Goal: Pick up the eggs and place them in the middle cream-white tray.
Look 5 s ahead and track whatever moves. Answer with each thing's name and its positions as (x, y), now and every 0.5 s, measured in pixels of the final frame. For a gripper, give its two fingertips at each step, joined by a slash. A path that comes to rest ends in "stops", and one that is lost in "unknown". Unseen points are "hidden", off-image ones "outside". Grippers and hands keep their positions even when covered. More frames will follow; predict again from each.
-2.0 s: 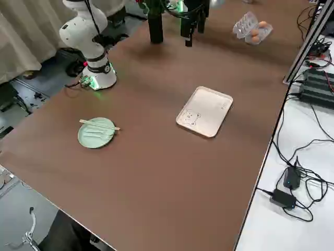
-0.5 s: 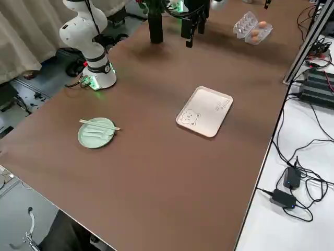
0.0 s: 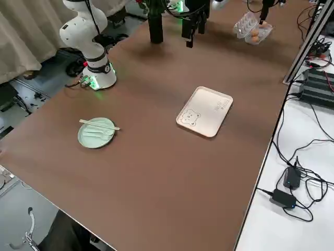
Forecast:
brown egg: (255, 32) (255, 32) (259, 26) (262, 20) (242, 34) (228, 49) (218, 64) (215, 66) stops
left gripper: (189, 48)/(189, 41) (193, 47)/(192, 41) (194, 48)/(193, 41) (195, 48)/(195, 42) (197, 51)/(197, 45) (202, 56)/(202, 50) (209, 63)/(209, 57) (210, 65)/(212, 58) (213, 64)/(214, 57) (217, 64)/(218, 58) (216, 68)/(216, 61)
right gripper: (260, 24)/(261, 19) (255, 35)/(256, 30) (259, 29)/(260, 24) (264, 22)/(264, 18) (243, 38)/(243, 33) (228, 52)/(228, 47) (218, 66)/(218, 61) (232, 52)/(231, 47) (251, 33)/(250, 27) (267, 23)/(265, 16) (263, 31)/(260, 24)

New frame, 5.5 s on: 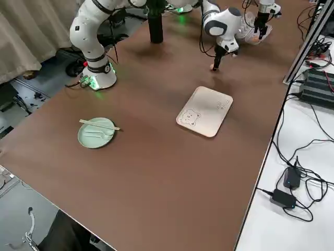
brown egg: (215, 66) (215, 66) (215, 66) (215, 67) (215, 67) (213, 67) (211, 71) (207, 86) (202, 101) (199, 115) (200, 125)
brown egg: (255, 39) (254, 38) (255, 36) (259, 26) (263, 17) (265, 14) (266, 13) hidden hidden hidden hidden
left gripper: (214, 71)/(215, 64) (216, 71)/(216, 64) (217, 72)/(217, 65) (215, 72)/(216, 65) (213, 72)/(215, 65) (211, 72)/(213, 66) (209, 76)/(212, 69) (205, 91)/(207, 84) (201, 106)/(203, 99) (198, 121)/(200, 113) (199, 131)/(201, 123)
right gripper: (260, 39)/(255, 33) (257, 40)/(253, 34) (256, 39)/(253, 33) (261, 30)/(257, 24) (265, 20)/(262, 14) (267, 17)/(263, 11) (265, 19)/(261, 13) (250, 32)/(247, 26) (236, 45)/(233, 39) (224, 58)/(221, 51) (224, 69)/(221, 63)

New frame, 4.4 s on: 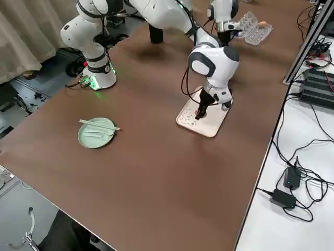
brown egg: (199, 113) (200, 123) stops
brown egg: (262, 25) (262, 25) (262, 25) (262, 25) (262, 25) (262, 25) (262, 25) (262, 25) (262, 25) (264, 21) (266, 15)
left gripper: (197, 119)/(199, 111) (199, 129)/(201, 121) (198, 132)/(201, 123) (202, 123)/(204, 113) (207, 108)/(210, 98) (212, 93)/(215, 84) (217, 78)/(219, 70) (221, 70)/(223, 63) (222, 75)/(224, 68) (221, 78)/(223, 70) (219, 78)/(221, 71)
right gripper: (224, 55)/(221, 49) (224, 67)/(221, 60) (231, 60)/(225, 56) (244, 45)/(237, 41) (261, 26)/(253, 21) (271, 16)/(263, 10) (271, 19)/(263, 14) (270, 22)/(263, 17) (266, 26)/(261, 21) (266, 24)/(262, 20) (268, 18)/(263, 14)

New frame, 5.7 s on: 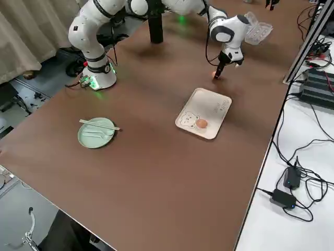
brown egg: (216, 74) (211, 82) (209, 90) (208, 99) (208, 108) (207, 108) (207, 109) (208, 111) (206, 114) stops
brown egg: (269, 7) (263, 12) hidden hidden hidden hidden hidden (220, 67) hidden hidden (220, 67)
left gripper: (216, 78)/(217, 72) (210, 86)/(212, 80) (208, 95)/(210, 88) (208, 104)/(210, 97) (207, 112)/(209, 106) (207, 114)/(209, 106) (207, 115)/(209, 106) (212, 99)/(215, 90) (215, 88)/(218, 79) (216, 81)/(218, 73) (220, 71)/(221, 63)
right gripper: (271, 10)/(266, 6) (266, 14)/(260, 11) (257, 24)/(251, 21) (246, 37)/(240, 34) (234, 51)/(230, 47) (229, 59)/(224, 55) (224, 67)/(219, 63) (225, 67)/(219, 63) (241, 51)/(234, 47) (260, 31)/(253, 26) outside

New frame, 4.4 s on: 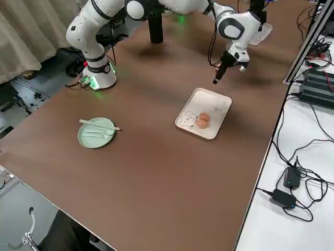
left gripper: (214, 84)/(217, 75) (220, 72)/(221, 64) (223, 68)/(222, 59) (226, 64)/(224, 54) (229, 69)/(222, 60) (230, 73)/(221, 63) stops

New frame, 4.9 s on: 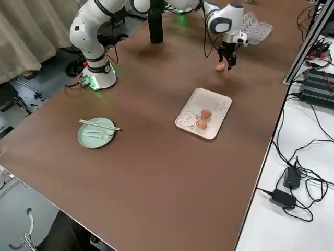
brown egg: (220, 66) (221, 67) (220, 67) (221, 67) (222, 68) (221, 71) (218, 77) (216, 85) (213, 94) (211, 100) (211, 101)
left gripper: (229, 70)/(220, 62) (228, 72)/(219, 63) (225, 73)/(217, 65) (225, 73)/(218, 65) (225, 73)/(220, 65) (222, 76)/(220, 68) (219, 83)/(219, 74) (217, 91)/(216, 83) (214, 100)/(214, 92) (212, 105)/(212, 97) (212, 106)/(212, 98)

